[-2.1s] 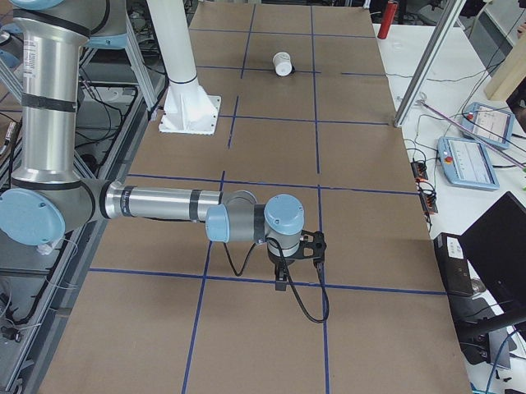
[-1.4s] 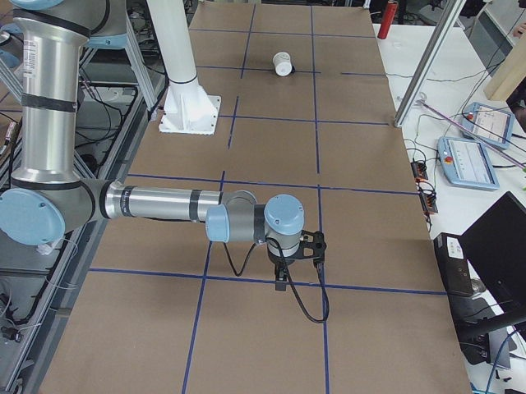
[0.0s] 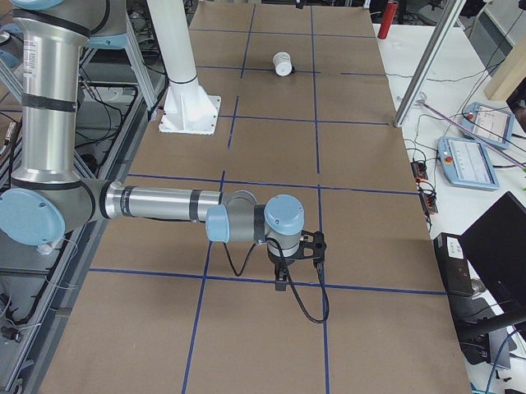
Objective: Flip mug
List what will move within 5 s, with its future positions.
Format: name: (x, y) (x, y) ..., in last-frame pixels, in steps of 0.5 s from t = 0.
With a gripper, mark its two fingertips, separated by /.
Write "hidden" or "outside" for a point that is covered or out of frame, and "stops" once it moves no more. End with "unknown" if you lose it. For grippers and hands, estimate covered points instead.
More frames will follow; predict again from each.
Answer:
right gripper: (300, 9)/(302, 7) (301, 12)/(304, 9) (302, 15)/(305, 12) (301, 19)/(304, 15) (294, 24)/(297, 19) (292, 34)/(296, 28) (290, 44)/(294, 36) (287, 48)/(293, 40) (283, 50)/(290, 43) (279, 53)/(288, 45) (280, 54)/(287, 49)

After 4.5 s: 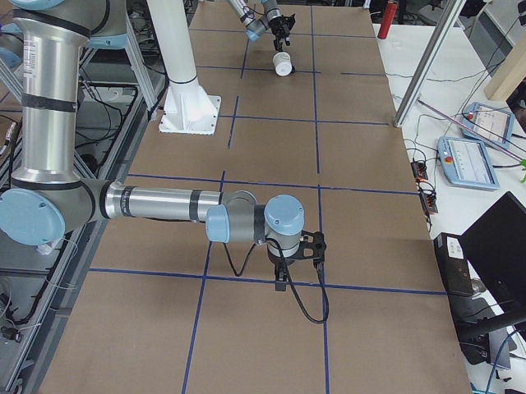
white mug: (283, 64) (283, 64) (283, 64) (285, 65) (289, 68) (295, 79) (296, 92) (293, 101) (291, 105) (290, 108) (288, 110)
right gripper: (279, 53)/(288, 45) (280, 54)/(287, 49) (282, 54)/(287, 52) (284, 54)/(287, 52) (289, 57)/(291, 55) (296, 69)/(298, 68) (299, 84)/(301, 82) (298, 97)/(300, 94) (297, 102)/(299, 100) (296, 106)/(298, 103) (296, 108)/(296, 105)

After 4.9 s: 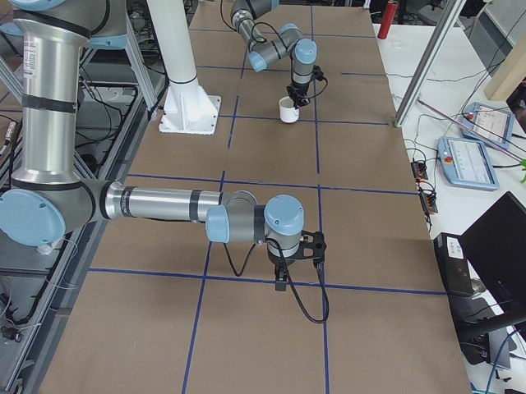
right gripper: (296, 108)/(298, 106) (298, 106)/(292, 98) (299, 104)/(286, 91) outside outside outside outside outside outside outside outside

